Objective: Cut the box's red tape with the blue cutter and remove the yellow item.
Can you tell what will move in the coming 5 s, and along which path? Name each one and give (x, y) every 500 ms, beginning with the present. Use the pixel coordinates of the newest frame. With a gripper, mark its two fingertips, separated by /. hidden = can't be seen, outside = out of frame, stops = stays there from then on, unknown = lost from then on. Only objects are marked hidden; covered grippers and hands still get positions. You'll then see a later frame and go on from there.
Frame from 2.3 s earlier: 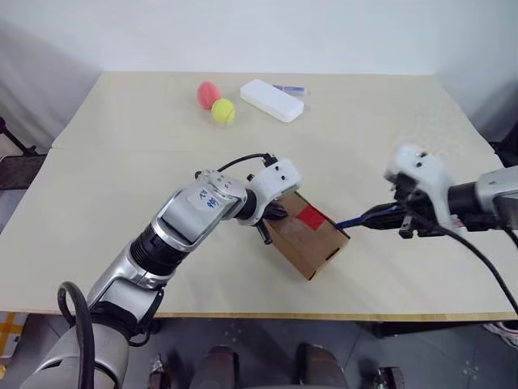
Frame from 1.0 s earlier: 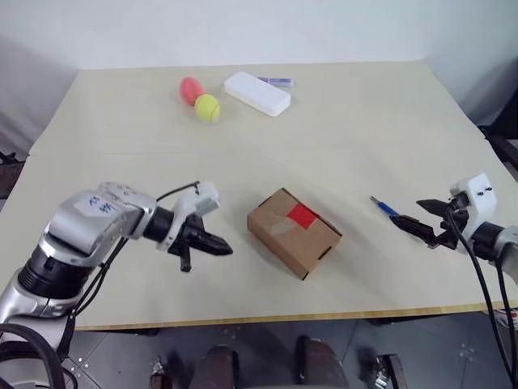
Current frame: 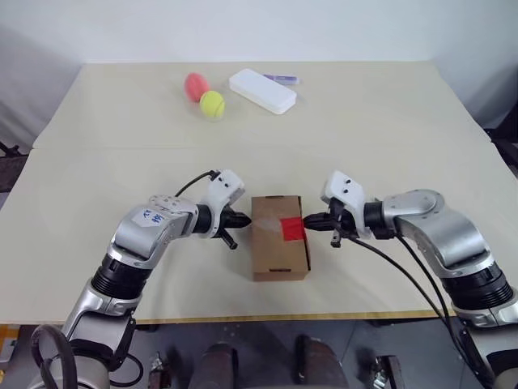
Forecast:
cardboard box with red tape: (280, 237) (271, 235) (270, 235) (273, 236) (279, 237) (279, 236) (275, 235) (270, 233) (277, 227) (300, 213) (300, 211)
blue cutter: hidden (402, 220) hidden hidden (401, 220) hidden (396, 220) (388, 217) (391, 217) (396, 218) (399, 219)
left gripper: (251, 222)/(250, 219) (241, 215)/(240, 212) (261, 215)/(259, 211) (271, 224)/(269, 221) (271, 225)/(269, 222) (272, 224)/(270, 221) (272, 222)/(271, 219) (270, 220)/(269, 217) (269, 219)/(268, 216) (267, 226)/(266, 223) (275, 208)/(274, 204)
right gripper: (303, 224)/(303, 220) (324, 203)/(328, 195) (303, 213)/(318, 188) (306, 231)/(321, 201) (322, 238)/(337, 213) (313, 230)/(325, 218) (291, 239)/(294, 236) (289, 232)/(292, 230) (295, 218)/(297, 215) (301, 184)/(303, 180) (298, 176)/(300, 173)

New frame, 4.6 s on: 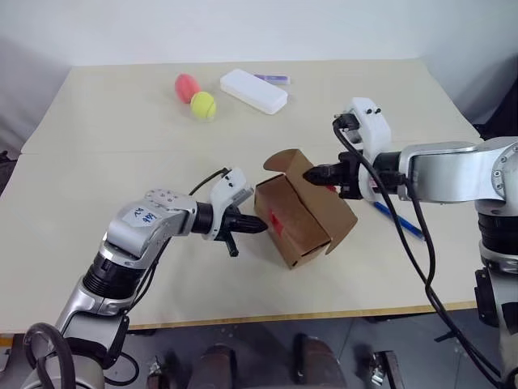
cardboard box with red tape: (304, 211) (299, 211) (295, 207) (301, 227) (304, 227) (314, 221) (315, 221) (315, 222) (318, 224) stops
yellow and white plush toy: hidden hidden hidden (268, 227) (277, 225) (279, 226) (277, 223) (276, 206) (275, 168) (235, 148) (147, 188)
left gripper: (267, 228)/(265, 224) (278, 203)/(276, 199) (280, 224)/(278, 220) (247, 249)/(245, 245) (248, 232)/(244, 224) (234, 209)/(220, 182) (267, 232)/(262, 200) (281, 222)/(278, 191) (280, 174)/(274, 153) (242, 148)/(232, 134) (163, 191)/(148, 173)
right gripper: (303, 177)/(304, 173) (297, 176)/(299, 173) (294, 173)/(295, 170) (328, 195)/(330, 192) (329, 206)/(336, 200) (348, 192)/(374, 173) (361, 226)/(385, 193) (368, 236)/(393, 196) (370, 230)/(395, 190) (367, 221)/(389, 181) (349, 206)/(364, 165)

